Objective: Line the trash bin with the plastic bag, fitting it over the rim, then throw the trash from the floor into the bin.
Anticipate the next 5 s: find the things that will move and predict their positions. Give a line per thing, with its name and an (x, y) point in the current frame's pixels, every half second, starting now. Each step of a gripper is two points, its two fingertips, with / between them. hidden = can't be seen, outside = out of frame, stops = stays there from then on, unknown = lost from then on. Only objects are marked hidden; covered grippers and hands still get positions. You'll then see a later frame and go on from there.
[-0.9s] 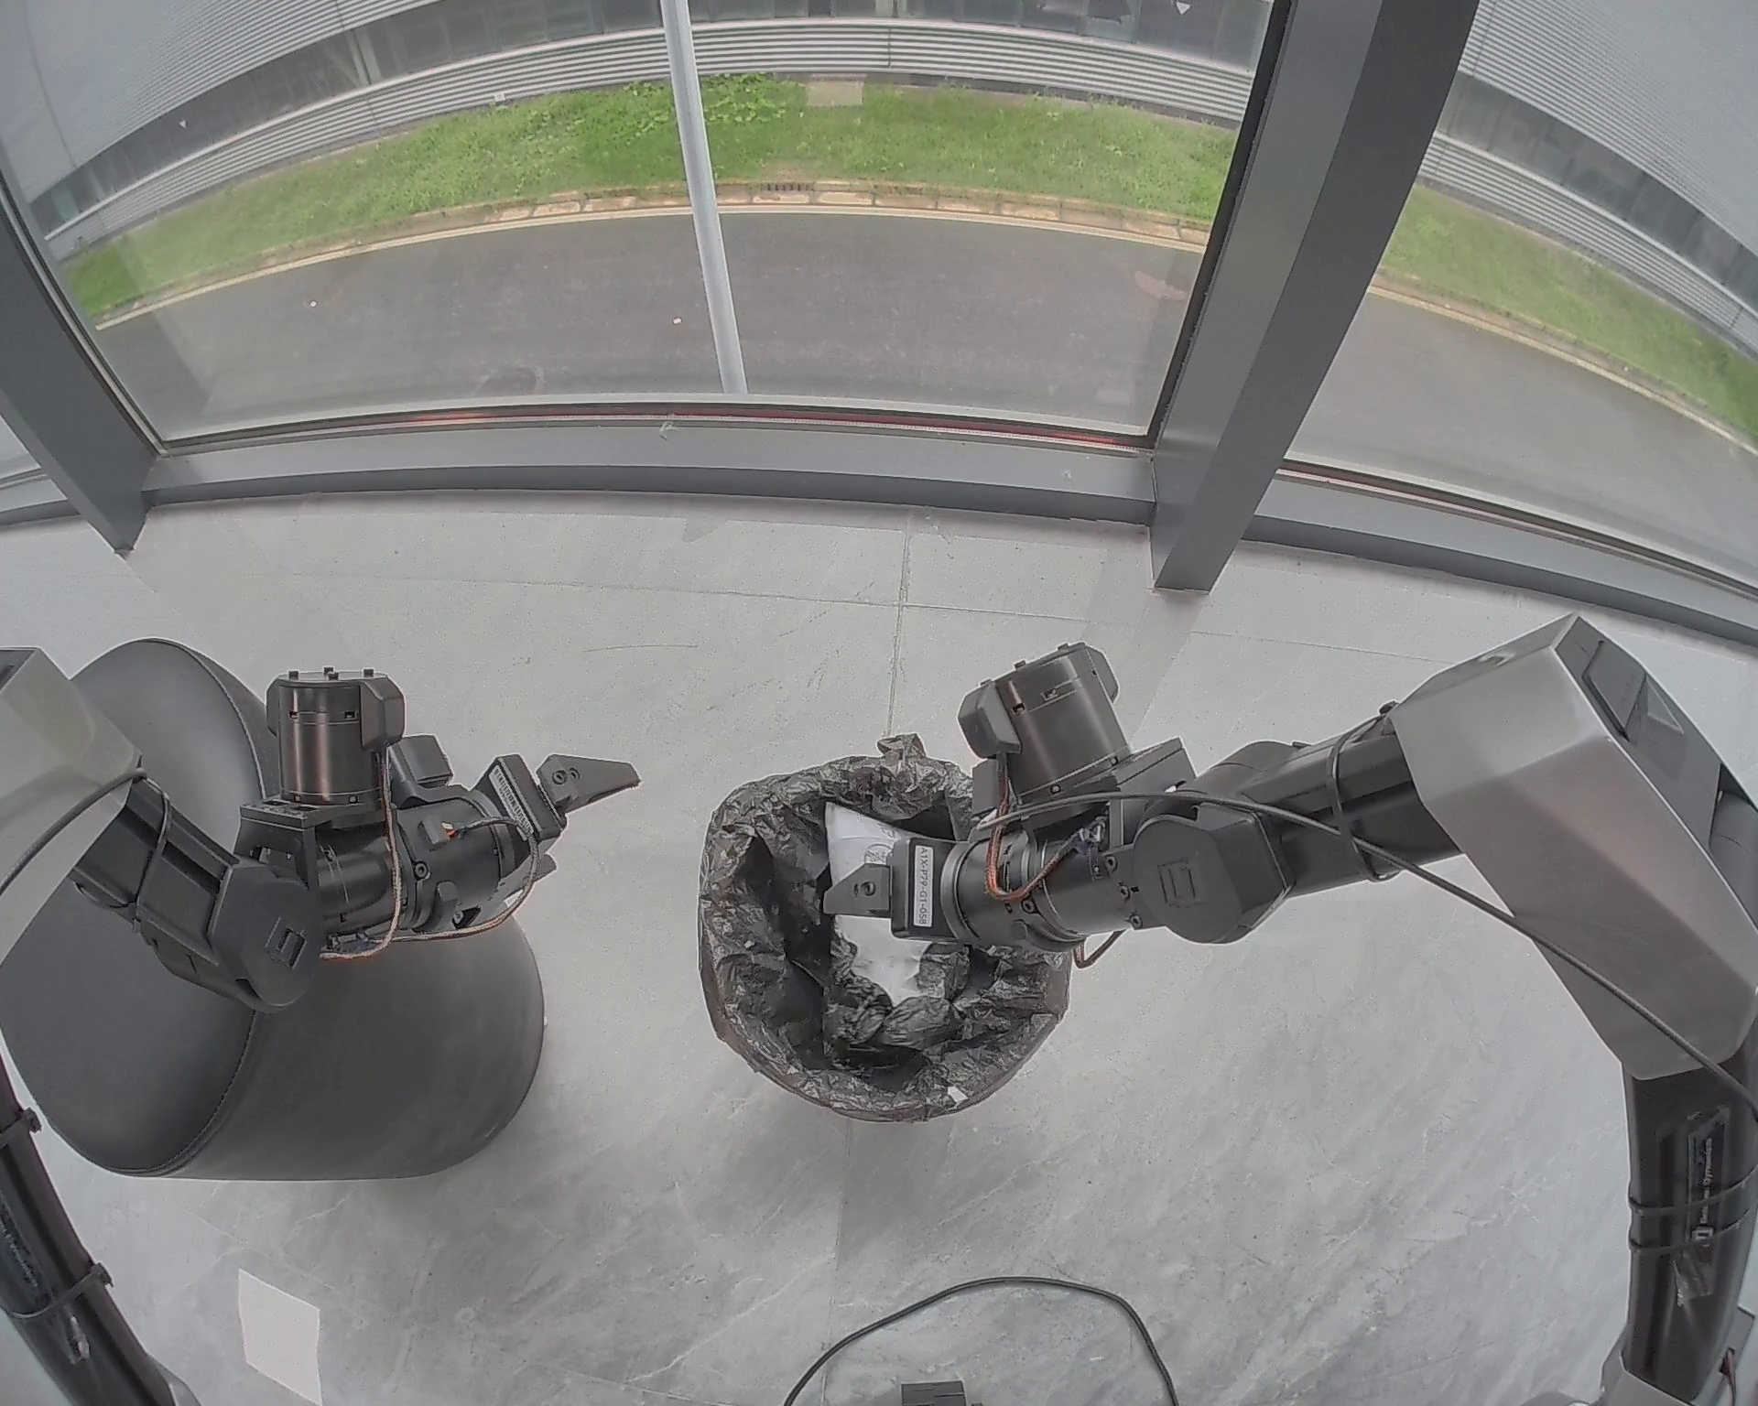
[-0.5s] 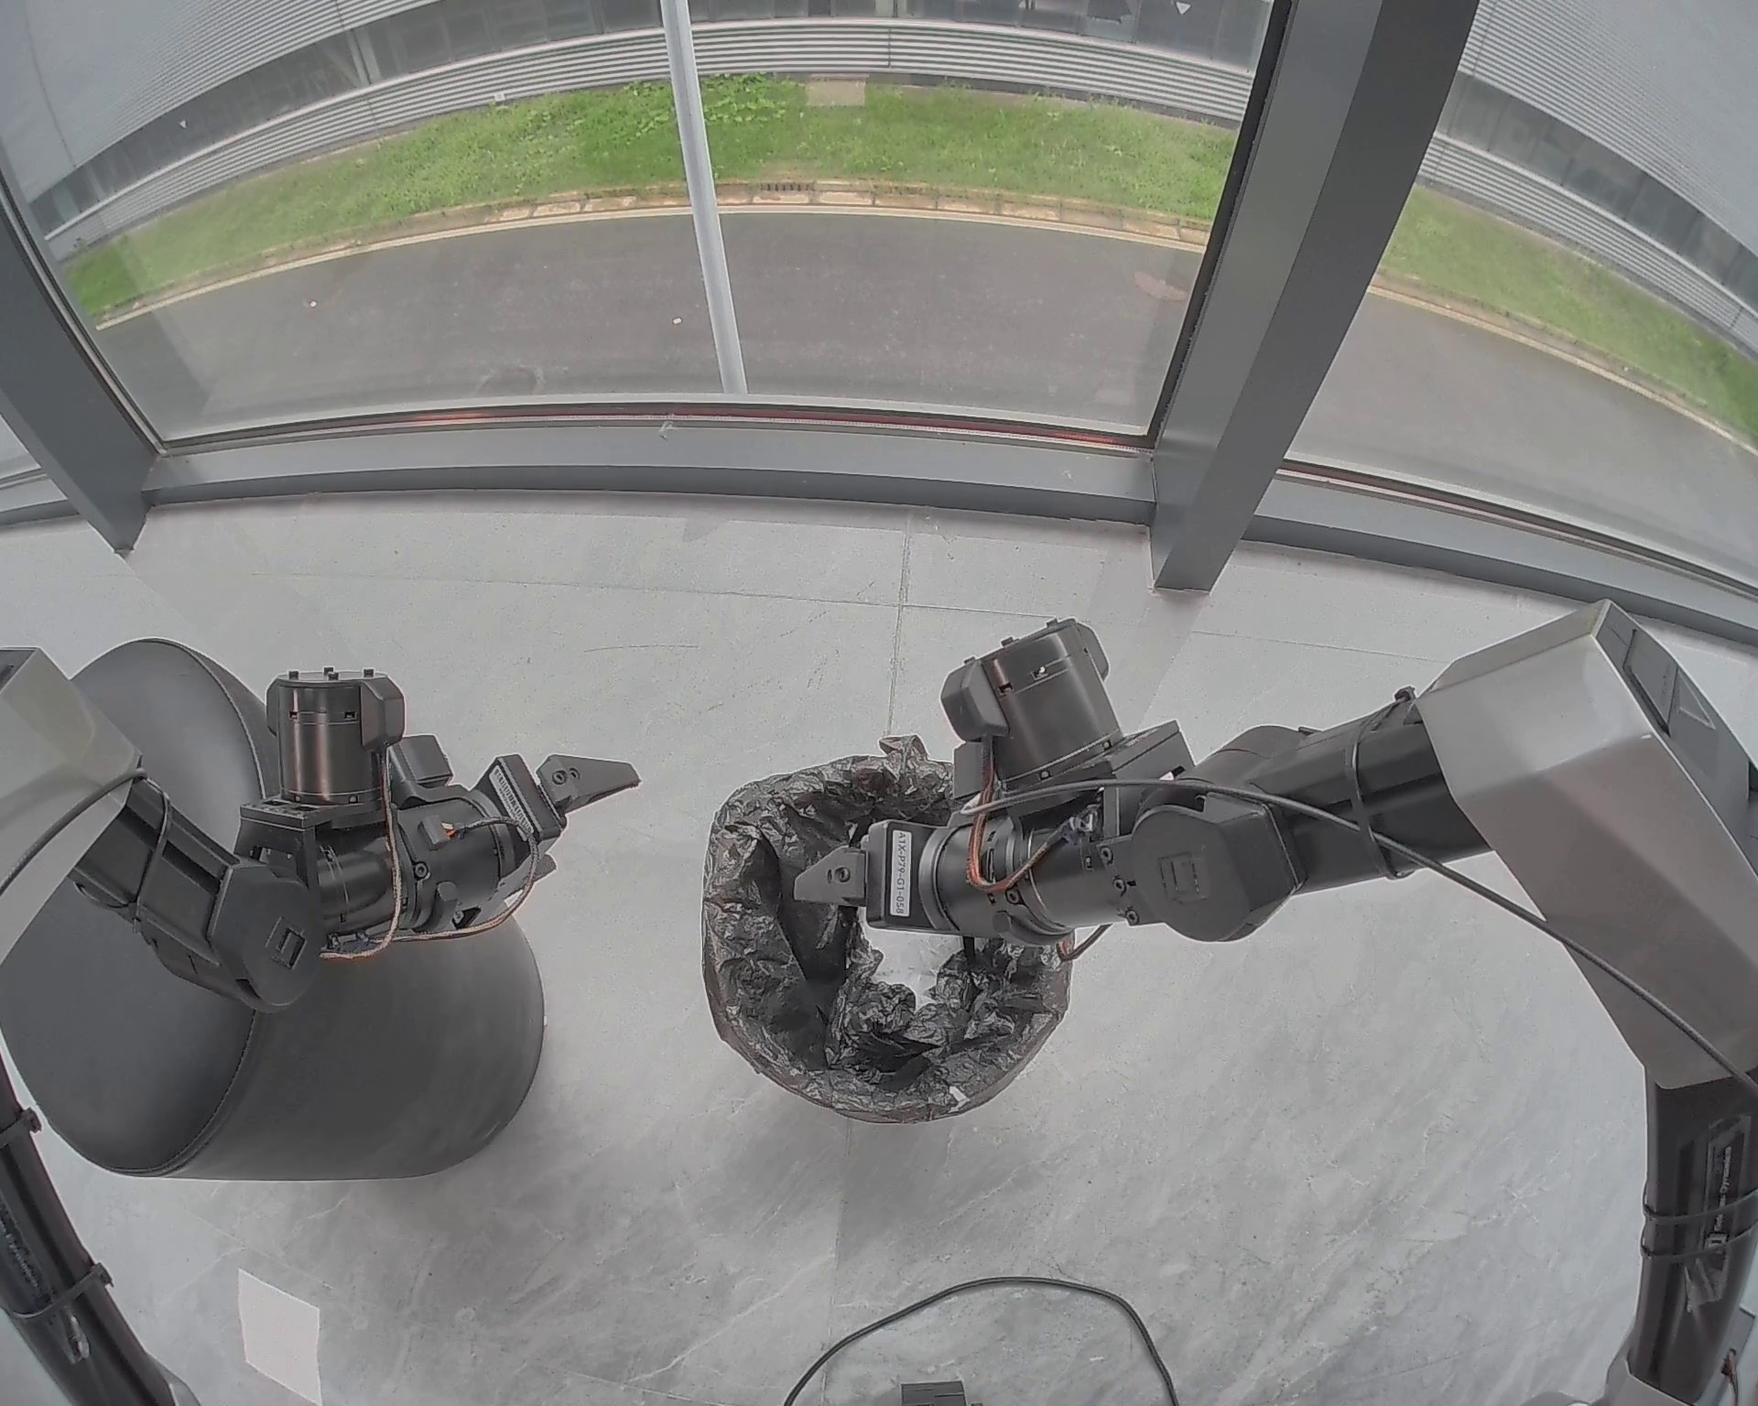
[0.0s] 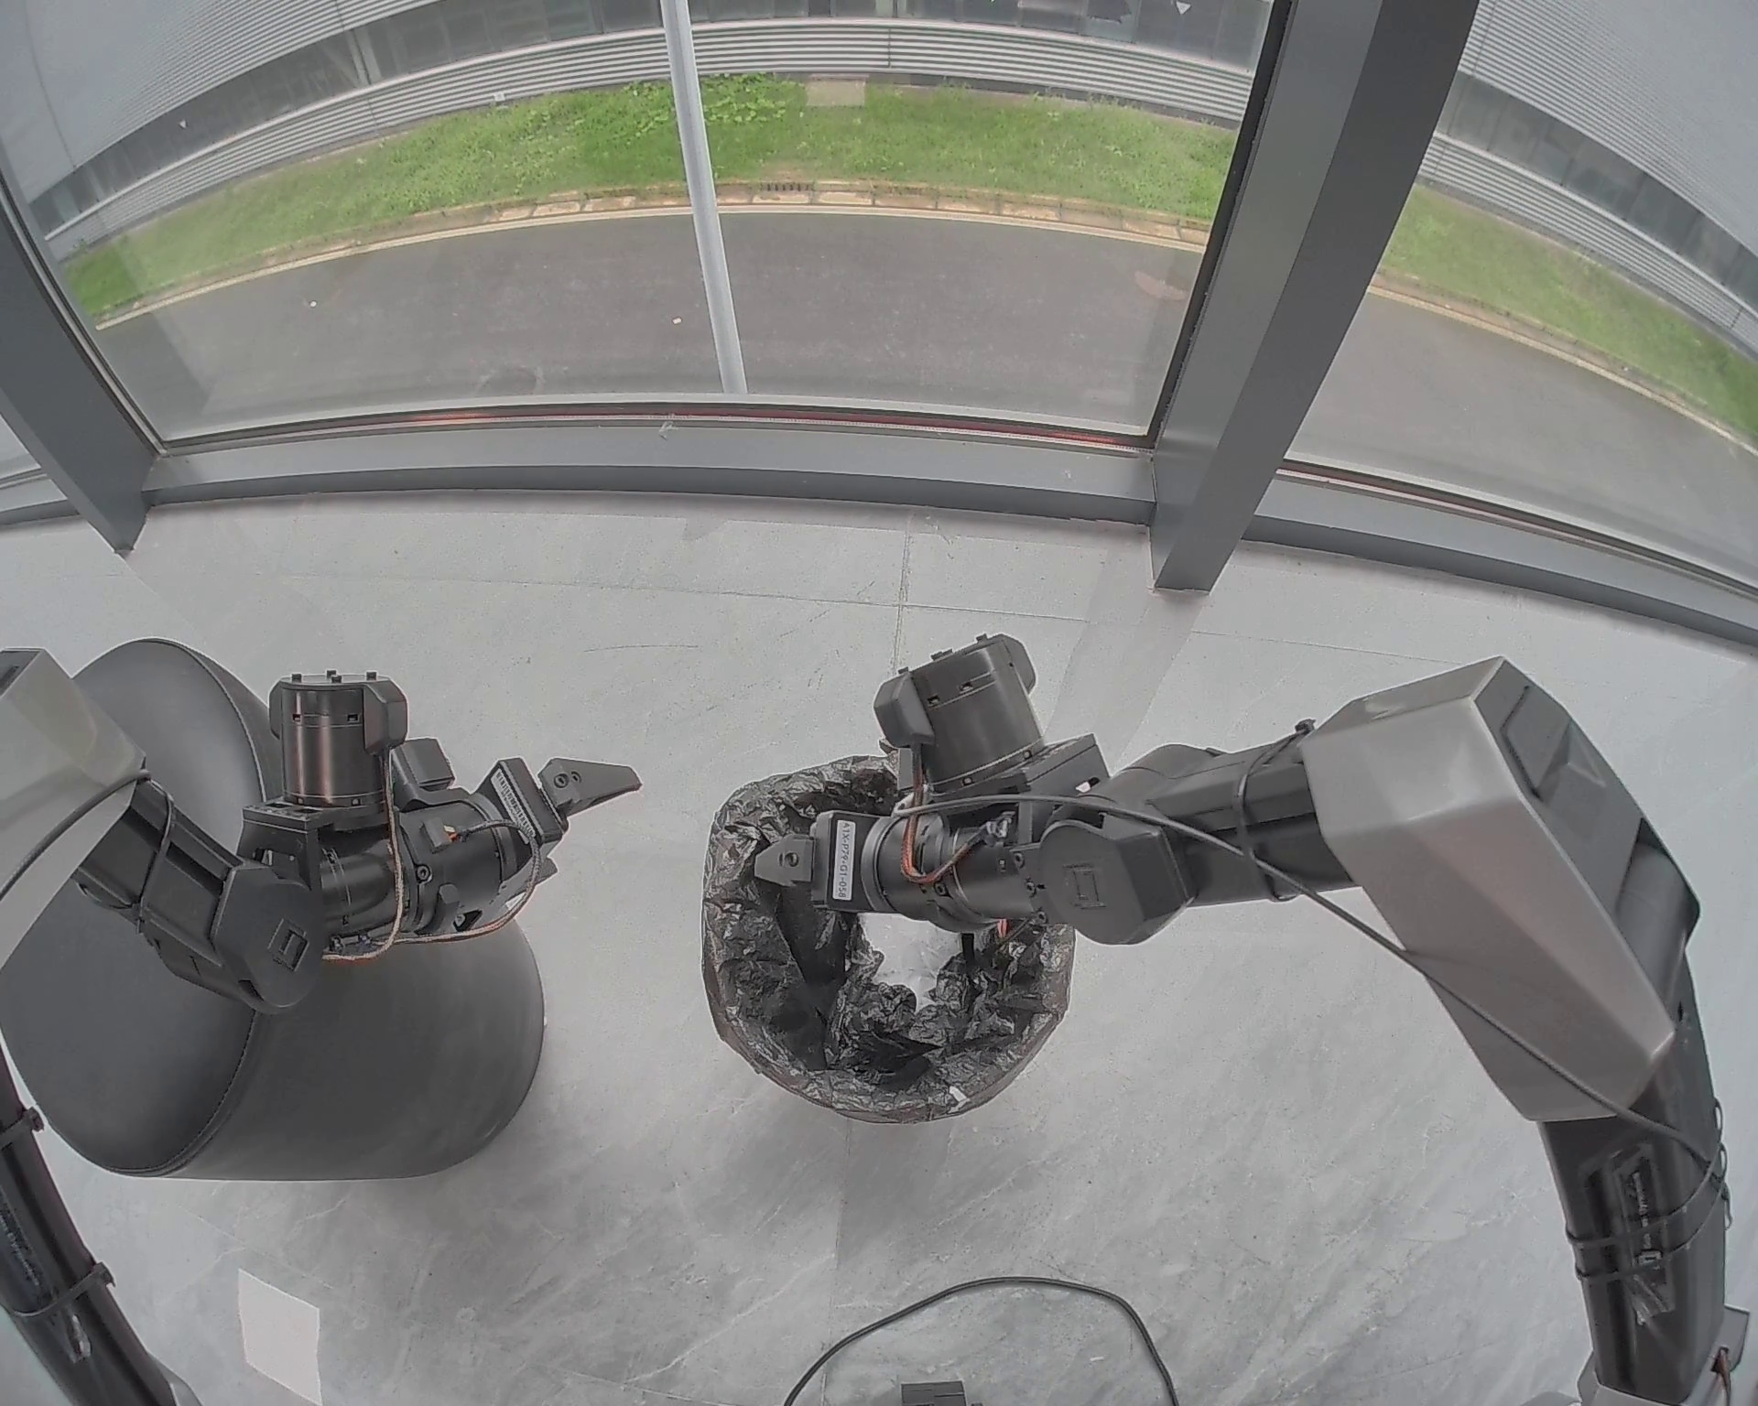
round trash bin: (890, 942) (890, 944) (923, 976) (966, 1027) (995, 1069) (987, 1026) (979, 994) stops
black plastic bag: (890, 936) (890, 939) (923, 971) (966, 1022) (995, 1064) (987, 1021) (979, 989) stops
white piece of trash: (909, 934) (909, 936) (933, 967) (965, 1013) (992, 1049) (985, 1009) (977, 980) stops
robot's left gripper: (562, 882)/(638, 799) (563, 885)/(639, 803) (563, 886)/(639, 804) (564, 888)/(641, 806) (569, 866)/(642, 787) (570, 876)/(644, 798) (572, 876)/(646, 799) (574, 876)/(648, 798) (575, 868)/(649, 790) (550, 827)/(646, 764) (320, 817)/(448, 814)
robot's right gripper: (767, 865)/(898, 879) (821, 973)/(943, 978) (866, 1064)/(985, 1063) (915, 1122)/(1034, 1111) (943, 1152)/(1053, 1125) (922, 1068)/(1034, 1040) (901, 1012)/(1021, 981) (886, 965)/(1018, 929) (912, 909)/(1064, 834) (1218, 984)/(1388, 819) (1513, 766)/(1681, 676)

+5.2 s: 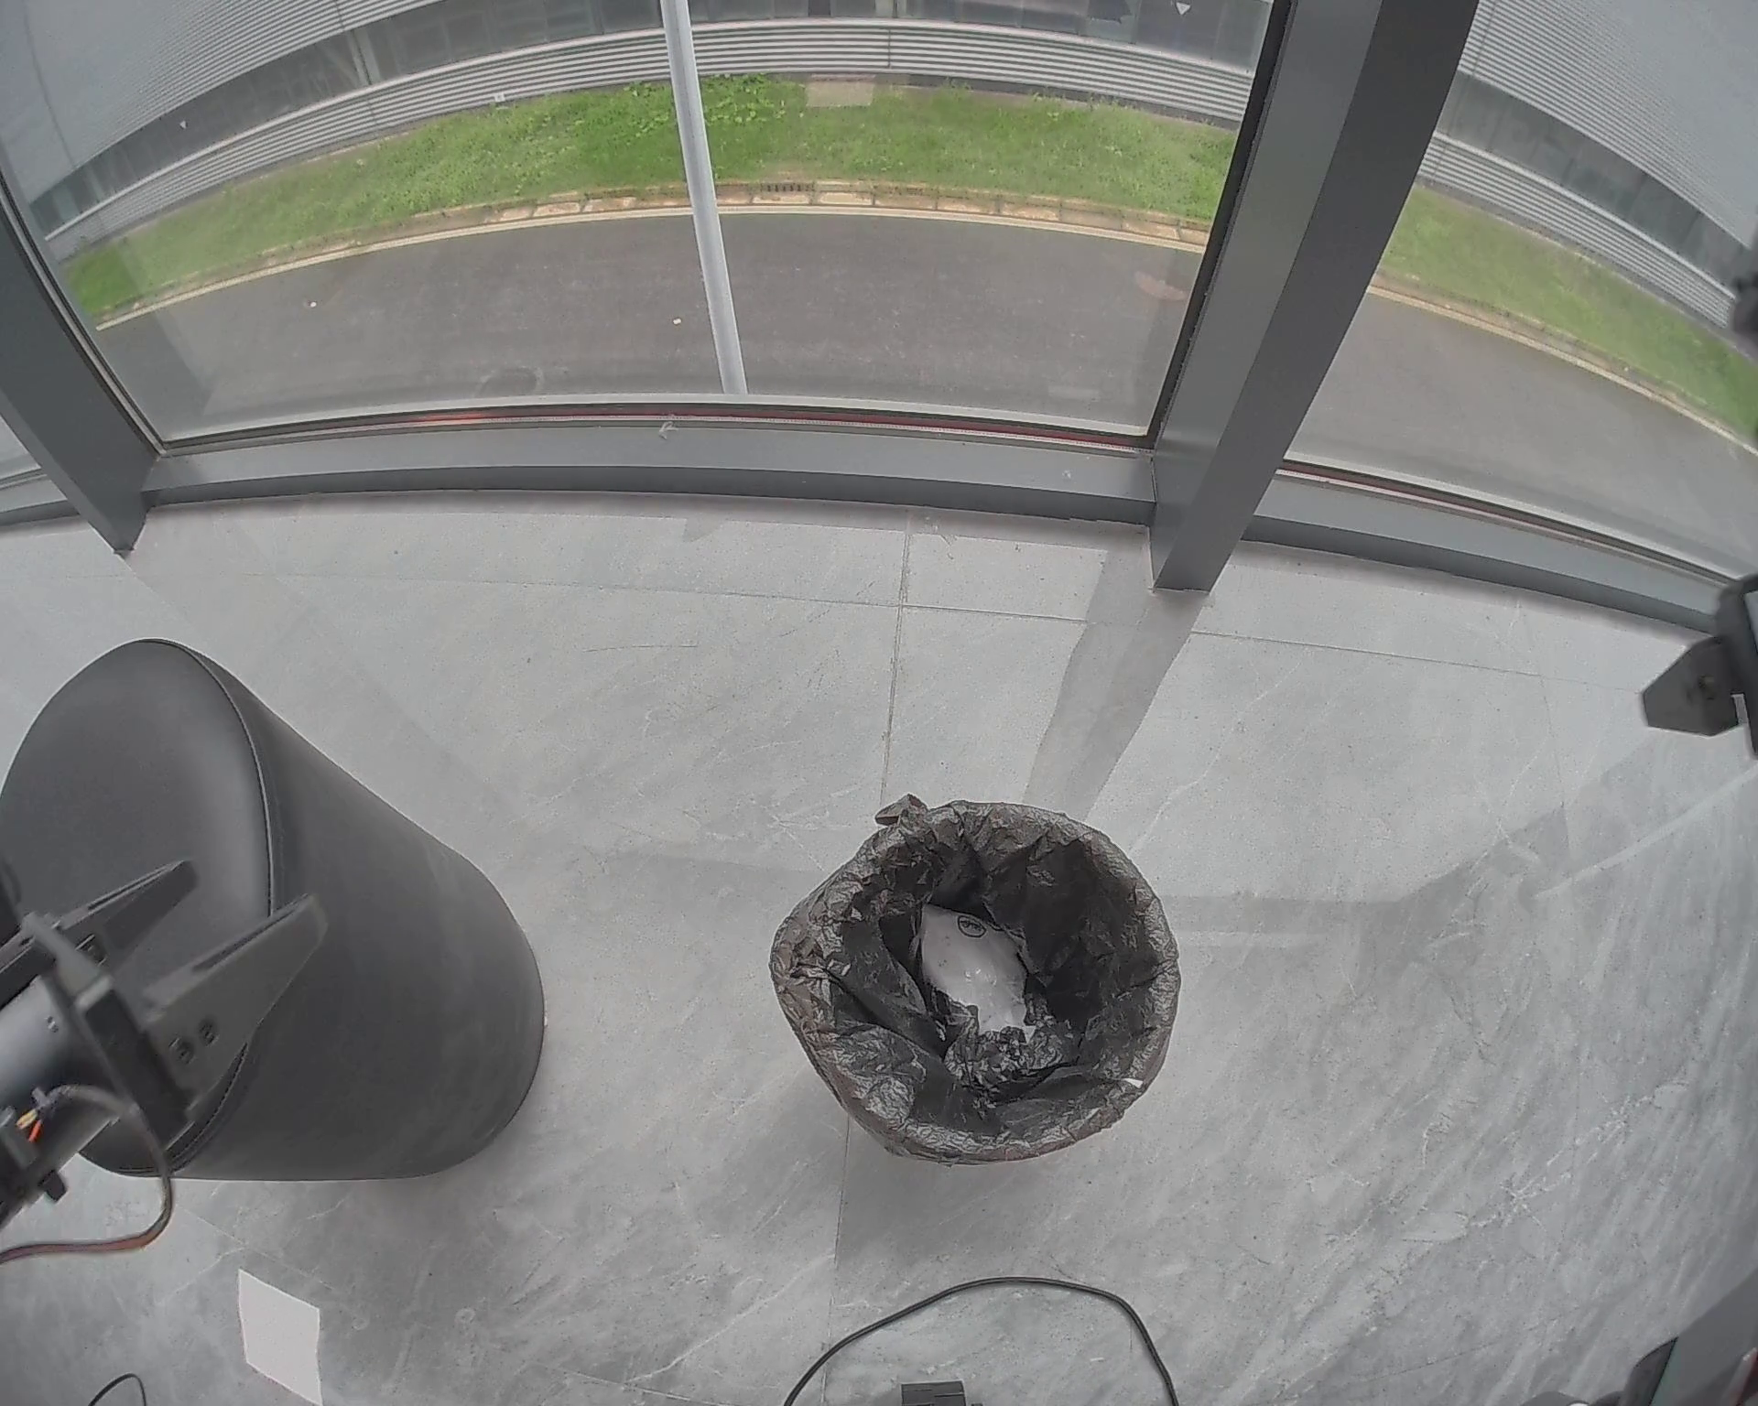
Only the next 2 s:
robot's left gripper: (207, 892)/(323, 931) (22, 1031)/(104, 1130) outside/(86, 1210) (14, 1199)/(110, 1246) (52, 1191)/(164, 1233)
robot's right gripper: (1670, 703)/outside outside outside outside outside

